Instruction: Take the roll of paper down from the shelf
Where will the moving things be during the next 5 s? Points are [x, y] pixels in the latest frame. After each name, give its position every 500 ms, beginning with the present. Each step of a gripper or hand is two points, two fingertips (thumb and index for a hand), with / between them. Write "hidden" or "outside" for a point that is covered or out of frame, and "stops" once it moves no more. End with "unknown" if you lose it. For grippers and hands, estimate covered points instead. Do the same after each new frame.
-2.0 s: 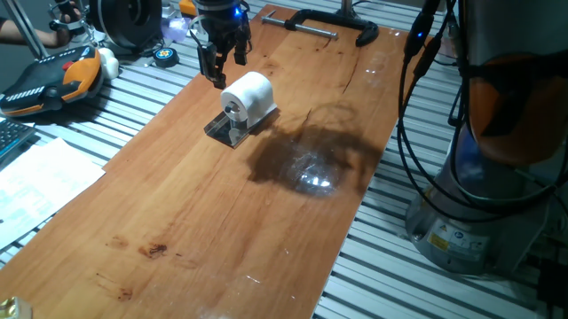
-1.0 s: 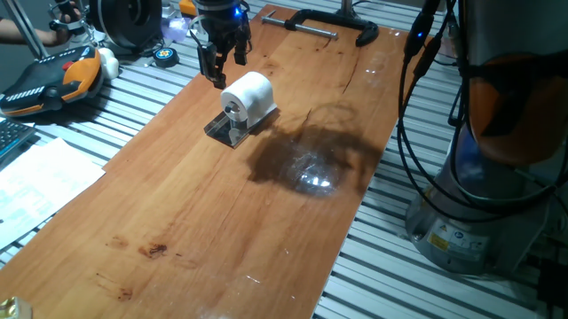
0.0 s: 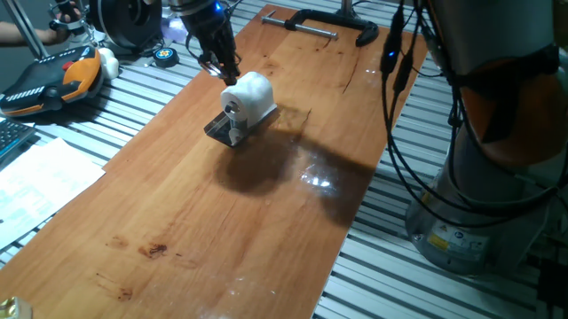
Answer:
gripper: [233, 87]/[235, 80] [234, 83]/[234, 83] [234, 83]/[234, 83] [226, 84]/[226, 83] [221, 85]/[223, 71] [227, 88]/[230, 65] [231, 90]/[237, 69] [230, 88]/[241, 69] [224, 89]/[238, 72] [221, 88]/[239, 74] [220, 86]/[240, 75]

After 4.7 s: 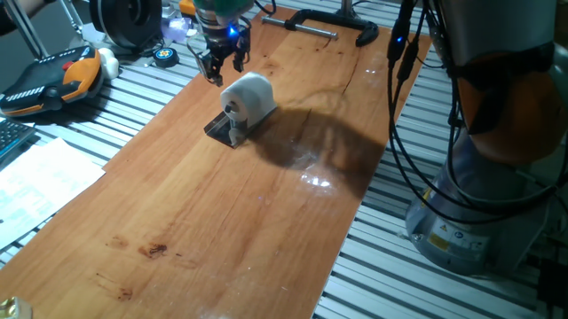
gripper: [221, 87]/[240, 74] [220, 86]/[242, 75] [220, 84]/[247, 74] [219, 84]/[248, 77] [220, 83]/[249, 79] [223, 83]/[251, 82] [226, 83]/[251, 84] [228, 83]/[249, 87] [230, 84]/[250, 91] [234, 85]/[250, 94] [240, 90]/[247, 94]

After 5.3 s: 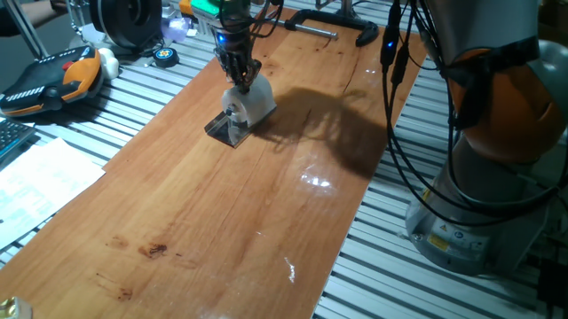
white toilet paper roll: [248, 100] [242, 102] [236, 104] [231, 105] [217, 114] [212, 129] [217, 148] [222, 159] stops
human hand: [56, 6]/[66, 2] [53, 7]/[62, 3] [49, 9]/[59, 4] [46, 10]/[56, 4] [39, 13]/[49, 7] [35, 16]/[45, 12] [33, 16]/[44, 12] [32, 12]/[42, 8] [30, 8]/[41, 5] [28, 6]/[39, 3] outside
gripper: [242, 91]/[246, 93] [241, 89]/[245, 91] [234, 91]/[234, 91] [225, 95]/[225, 95] [211, 103]/[212, 103] [207, 121]/[207, 121] [208, 132]/[208, 132] [202, 126]/[213, 131] [199, 116]/[221, 124] [208, 107]/[228, 110] [219, 100]/[223, 101]

